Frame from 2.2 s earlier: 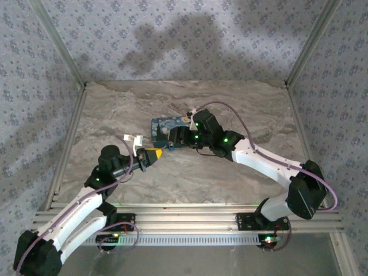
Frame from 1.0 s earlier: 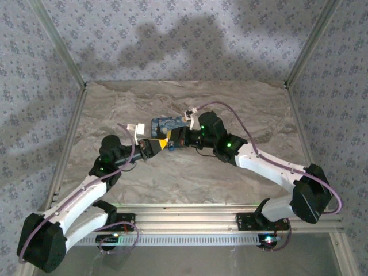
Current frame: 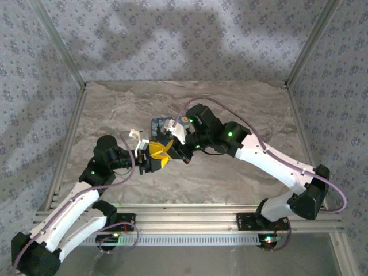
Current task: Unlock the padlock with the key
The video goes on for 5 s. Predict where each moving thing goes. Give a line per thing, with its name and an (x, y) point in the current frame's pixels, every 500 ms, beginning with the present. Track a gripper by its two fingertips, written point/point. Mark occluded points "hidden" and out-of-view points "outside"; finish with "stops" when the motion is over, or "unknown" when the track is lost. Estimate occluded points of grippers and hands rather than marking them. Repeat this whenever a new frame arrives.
small silver key: (164, 153) (162, 147) (161, 146) (161, 146) (162, 146) (164, 145) (166, 142) (170, 140) (172, 136) (173, 133) (173, 131)
robot's left gripper: (166, 149)/(168, 157) (170, 153)/(170, 153) (169, 151)/(169, 151) (168, 150)/(168, 150) (169, 153)/(169, 153) (168, 151)/(168, 151) (166, 147)/(166, 147) (157, 129)/(163, 133) (161, 131)/(164, 130) (167, 131)/(169, 129) (169, 133)/(170, 129)
robot's right gripper: (165, 153)/(165, 153) (164, 147)/(164, 147) (162, 144)/(162, 144) (161, 149)/(161, 146) (162, 146)/(162, 146) (164, 145)/(164, 145) (166, 141)/(166, 141) (175, 139)/(175, 139) (173, 132)/(173, 132) (177, 128)/(177, 128) (176, 125)/(176, 125)

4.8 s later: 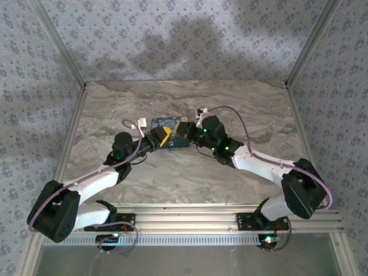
blue painted tin box: (170, 133) (170, 133) (170, 133) (170, 133) (170, 133) (170, 132) (170, 131) (170, 130) (173, 134) (177, 138) (179, 140)
small silver key: (174, 132) (173, 130) (173, 130) (167, 135) (162, 140) (155, 154) (153, 162) (153, 163) (156, 164) (159, 165) (161, 163)
robot's left gripper: (168, 134)/(170, 130) (171, 131)/(172, 128) (173, 129)/(173, 128) (172, 130)/(172, 130) (159, 138)/(159, 138) (152, 156)/(152, 156) (151, 162)/(151, 162) (150, 162)/(150, 162) (149, 165)/(149, 165) (154, 166)/(154, 166) (159, 161)/(159, 161)
robot's right gripper: (176, 126)/(176, 126) (175, 125)/(175, 125) (175, 124)/(175, 124) (174, 125)/(175, 126) (180, 129)/(186, 132) (169, 150)/(178, 151) (166, 142)/(175, 142) (168, 142)/(176, 143) (171, 141)/(173, 141) (186, 151)/(188, 151) (178, 151)/(180, 152)

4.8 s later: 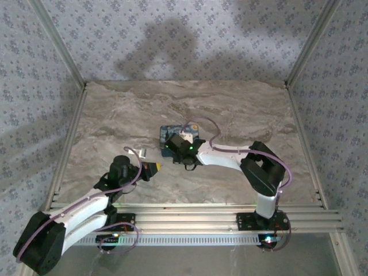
blue painted tin box: (179, 141) (178, 139) (182, 136) (190, 132) (190, 128) (189, 126) (193, 132) (196, 136) (198, 139) stops
small silver key: (161, 166) (162, 159) (167, 151) (177, 143) (182, 140) (183, 138) (182, 137) (178, 138) (173, 140) (170, 142) (167, 143)
robot's left gripper: (159, 164)/(159, 164) (159, 158)/(159, 158) (165, 151)/(165, 151) (176, 141)/(176, 141) (180, 139)/(180, 139) (180, 136)/(180, 136) (179, 135)/(179, 135) (176, 138)/(176, 138) (171, 139)/(171, 139) (169, 141)/(169, 141) (165, 142)/(165, 142)
robot's right gripper: (180, 156)/(182, 156) (177, 149)/(178, 150) (182, 143)/(183, 145) (188, 140)/(190, 142) (191, 134)/(192, 136) (189, 132)/(190, 134) (187, 132)/(188, 133) (185, 135)/(185, 135) (184, 137)/(184, 137) (178, 126)/(196, 129) (190, 141)/(209, 138)

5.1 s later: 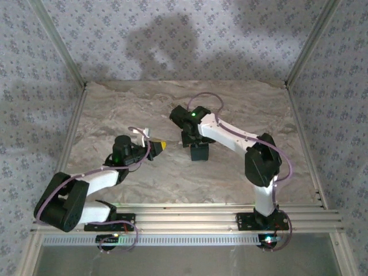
blue painted tin box: (199, 139) (204, 135) (203, 137) (199, 139) (198, 139) (197, 140) (194, 143) stops
small blue padlock: hidden (213, 129) (211, 130) hidden hidden hidden hidden (179, 154) stops
small silver key: (166, 144) hidden (148, 154) (148, 155) (148, 155) (148, 155) (153, 153) (158, 147) (159, 139) stops
robot's left gripper: (165, 143)/(165, 143) (155, 148)/(155, 148) (144, 152)/(145, 152) (146, 154)/(146, 154) (146, 155)/(146, 155) (146, 155)/(146, 155) (149, 156)/(149, 156) (154, 143)/(154, 143) (157, 137)/(157, 137) stops
robot's right gripper: (192, 142)/(209, 139) (194, 139)/(199, 135) (186, 145)/(199, 135) (194, 143)/(216, 145) (185, 138)/(206, 141) (184, 146)/(203, 141) (187, 165)/(204, 153) (169, 137)/(176, 138) (157, 133)/(161, 134) stops

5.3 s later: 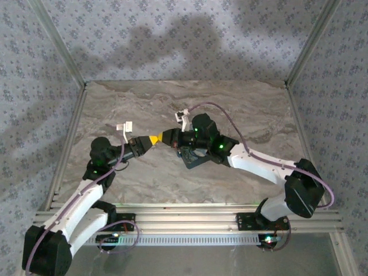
blue painted tin box: (193, 145) (193, 145) (193, 145) (193, 145) (193, 145) (193, 145) (193, 145) (192, 144) (187, 143) (182, 146) (182, 145)
small silver key: (159, 139) (164, 142) (168, 146) (170, 147) (171, 147) (170, 146) (166, 148) (160, 151) (156, 153) (154, 157) (150, 160)
robot's left gripper: (156, 138)/(157, 138) (152, 144)/(157, 147) (164, 145)/(165, 147) (169, 146)/(170, 148) (169, 145)/(170, 147) (170, 147)/(170, 147) (162, 148)/(162, 148) (158, 151)/(158, 151) (154, 153)/(154, 153) (152, 157)/(152, 157) (148, 161)/(148, 161)
robot's right gripper: (159, 137)/(159, 137) (169, 139)/(169, 139) (171, 143)/(171, 143) (171, 142)/(171, 142) (170, 142)/(170, 142) (170, 141)/(170, 141) (197, 137)/(209, 138) (199, 120)/(212, 121) (174, 125)/(185, 125) (176, 128)/(190, 126) (171, 165)/(185, 165)

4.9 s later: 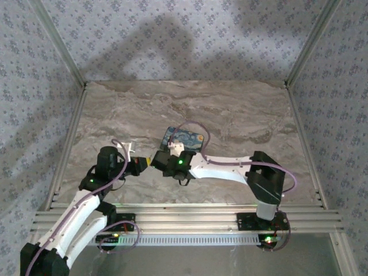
blue painted tin box: (182, 146) (182, 143) (182, 140) (181, 138) (185, 137) (191, 136) (177, 137) (178, 134) stops
small silver key: (151, 159) (149, 162) (149, 163) (149, 163) (155, 162) (166, 162) (170, 155) (174, 157) (176, 151) (177, 149) (178, 148)
robot's left gripper: (149, 160)/(149, 160) (147, 164)/(147, 164) (148, 165)/(148, 165) (148, 165)/(148, 165) (152, 163)/(152, 163) (164, 163)/(164, 163) (167, 158)/(168, 158) (171, 159)/(171, 159) (175, 152)/(175, 152) (175, 151)/(175, 151) (177, 149)/(177, 149)
robot's right gripper: (170, 166)/(184, 165) (175, 156)/(188, 157) (178, 155)/(189, 155) (178, 154)/(185, 154) (184, 151)/(188, 151) (191, 151)/(194, 151) (180, 148)/(183, 148) (180, 145)/(182, 146) stops

